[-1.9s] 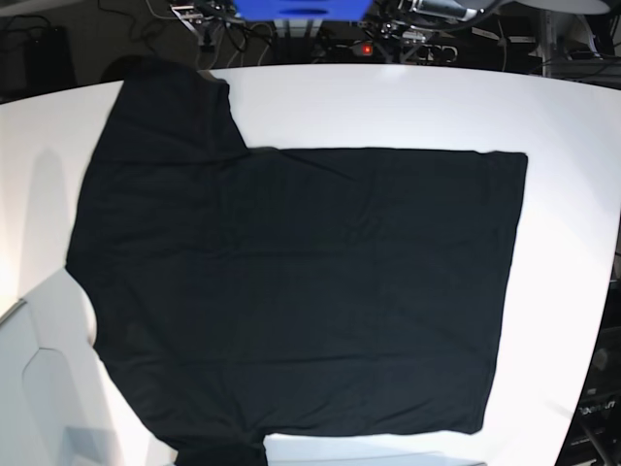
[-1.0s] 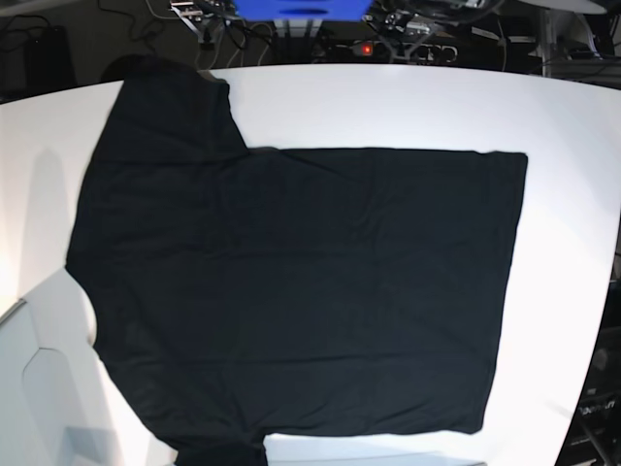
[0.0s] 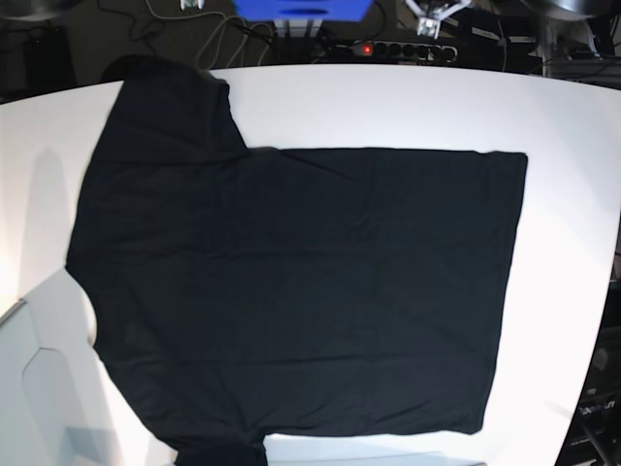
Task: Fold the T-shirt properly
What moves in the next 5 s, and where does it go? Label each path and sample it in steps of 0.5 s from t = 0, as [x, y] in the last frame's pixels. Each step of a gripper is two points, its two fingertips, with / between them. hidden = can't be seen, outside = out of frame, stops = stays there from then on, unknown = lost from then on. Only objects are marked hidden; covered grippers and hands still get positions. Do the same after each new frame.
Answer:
robot's left gripper: [419, 12]/[419, 12] [478, 52]/[478, 52] [532, 99]/[501, 100] [547, 149]/[518, 158] [545, 145]/[519, 156] [539, 151]/[511, 160] [533, 156]/[519, 162] [516, 162]/[514, 162] [515, 157]/[514, 157] stops
robot's right gripper: outside [179, 19]/[177, 19] [167, 50]/[165, 50] [177, 64]/[150, 66] [176, 66]/[149, 68] [177, 67]/[151, 68] [177, 67]/[151, 68] [179, 68]/[153, 70] [156, 111]/[125, 111] [136, 128]/[107, 125] [138, 116]/[111, 113]

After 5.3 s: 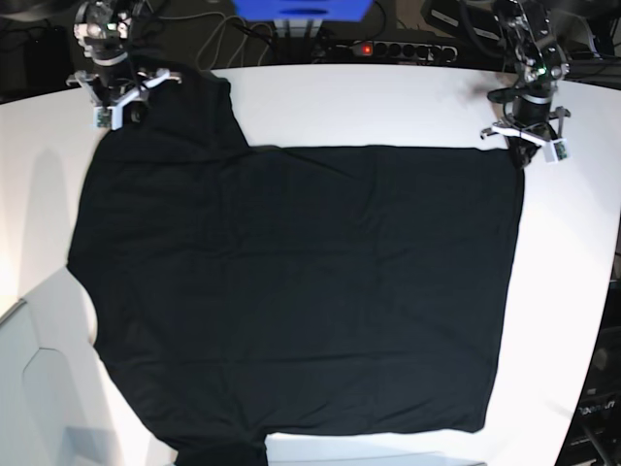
black T-shirt: [280, 272] [289, 265] [290, 264] [291, 264] [296, 285] [302, 308] [306, 324] stops
robot's left gripper: [515, 156]/[514, 156] [526, 148]/[525, 148] [525, 142]/[524, 142] [531, 158]/[530, 158] [547, 207]/[546, 207] [553, 255]/[552, 256] [546, 263]/[545, 263] [535, 273]/[534, 273] [535, 281]/[534, 281] stops
robot's right gripper: [144, 114]/[134, 114] [129, 119]/[127, 119] [111, 126]/[110, 126] [108, 151]/[106, 152] [99, 227]/[97, 227] [131, 297]/[130, 297] [144, 318]/[143, 319] [153, 328]/[151, 328] [157, 332]/[155, 332] [153, 331]/[152, 331] [147, 340]/[146, 340]

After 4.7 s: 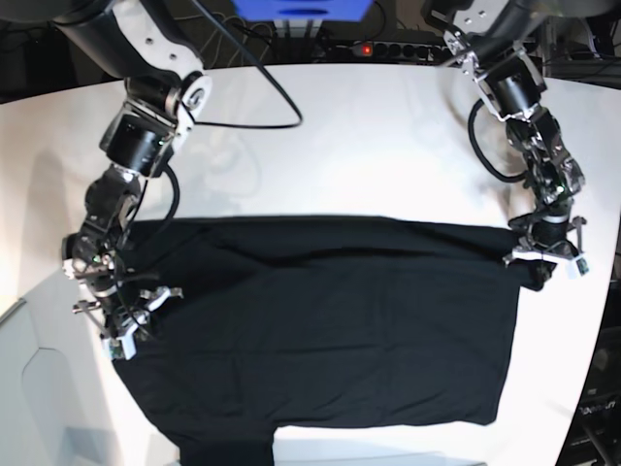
black T-shirt: [306, 326] [306, 327] [306, 328] [306, 328] [306, 328] [306, 328] [306, 328] [305, 327] [301, 320] [302, 312] [305, 310]
robot's left gripper: [539, 282]/[538, 282] [541, 284]/[536, 286] [543, 279]/[522, 289] [538, 244]/[512, 258] [522, 243]/[519, 245] [521, 243]/[519, 244] [521, 243]/[520, 244] [521, 243]/[520, 244] [534, 234]/[533, 235] [554, 245]/[553, 246] [556, 223]/[554, 224]
robot's right gripper: [149, 336]/[147, 336] [148, 345]/[146, 345] [160, 333]/[155, 333] [161, 341]/[133, 344] [146, 319]/[117, 323] [101, 272]/[75, 271] [113, 249]/[88, 248] [102, 244]/[95, 243] [86, 235]/[83, 236] [69, 265]/[65, 265] [77, 267]/[74, 268]

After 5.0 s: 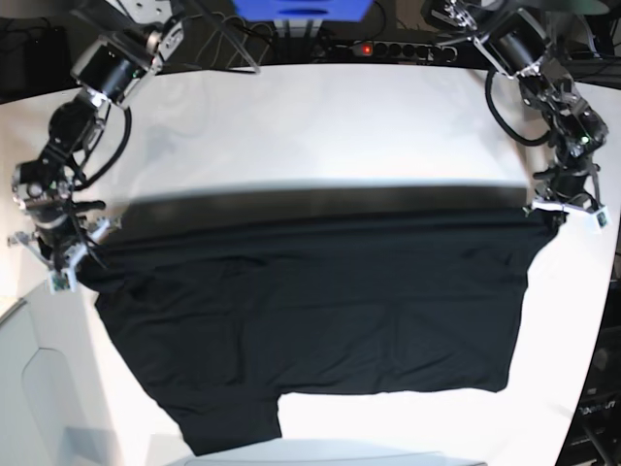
black T-shirt: [305, 310] [310, 307] [310, 260] [308, 238] [306, 216] [304, 198] stops
robot's left gripper: [556, 223]/[554, 224] [563, 218]/[562, 219] [555, 165]/[554, 166] [548, 126]/[546, 127] [553, 96]/[552, 96] [549, 99]/[535, 102] [586, 113]/[567, 119] [614, 197]/[587, 214] [589, 255]/[560, 268] [562, 279]/[534, 289] [546, 284]/[521, 295]
robot's right gripper: [77, 267]/[74, 268] [80, 249]/[76, 249] [93, 176]/[90, 177] [82, 130]/[79, 131] [82, 117]/[79, 117] [89, 115]/[68, 116] [81, 152]/[52, 152] [117, 274]/[86, 277] [159, 322]/[134, 325] [162, 319]/[138, 320] [155, 316]/[132, 315]

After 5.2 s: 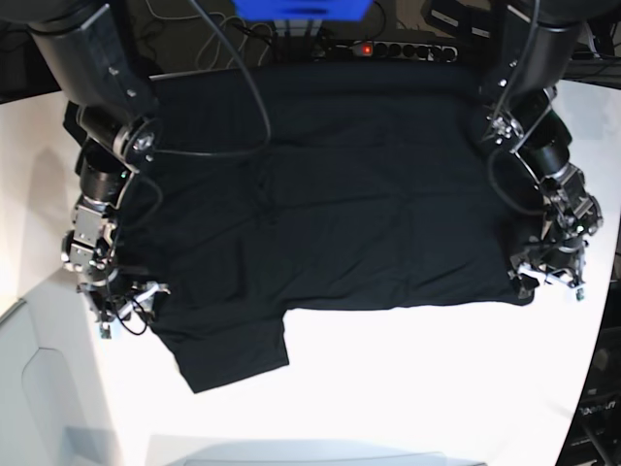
black T-shirt: [304, 197] [304, 197] [304, 197] [304, 197] [305, 189] [304, 172] [302, 162] stops
robot's left gripper: [546, 283]/[519, 293] [536, 279]/[510, 289] [519, 283]/[505, 287] [516, 284]/[514, 284] [529, 280]/[528, 280] [541, 230]/[539, 230] [535, 201]/[527, 203] [566, 215]/[536, 222] [567, 227]/[539, 235] [552, 223]/[539, 228] [547, 227]/[546, 227]
robot's right gripper: [157, 312]/[134, 312] [150, 309]/[148, 309] [151, 309]/[149, 309] [148, 310]/[146, 310] [139, 297]/[137, 297] [115, 260]/[113, 260] [116, 244]/[114, 244] [122, 246]/[108, 247] [122, 247]/[106, 247] [122, 247]/[106, 248] [117, 265]/[90, 266]

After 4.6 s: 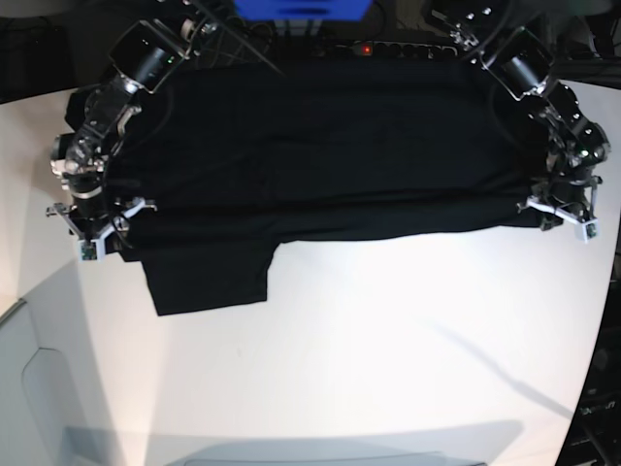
black T-shirt: [302, 162] [303, 163] [305, 164] [306, 165] [298, 183] [304, 172] [306, 159] [304, 150] [305, 149] stops
robot's left gripper: [550, 224]/[542, 227] [547, 227]/[546, 227] [559, 239]/[558, 240] [558, 239]/[558, 239] [558, 240]/[557, 240] [559, 239]/[558, 239] [556, 230]/[555, 230] [551, 219]/[550, 219] [556, 210]/[555, 211] [562, 194]/[561, 194] [554, 174]/[553, 174]
robot's right gripper: [122, 247]/[106, 248] [123, 275]/[94, 276] [169, 304]/[143, 309] [188, 309]/[171, 311] [152, 344]/[150, 344] [115, 298]/[113, 298] [107, 212]/[105, 212] [111, 171]/[109, 171] [129, 152]/[127, 153] [118, 134]/[116, 134] [124, 131]/[121, 131]

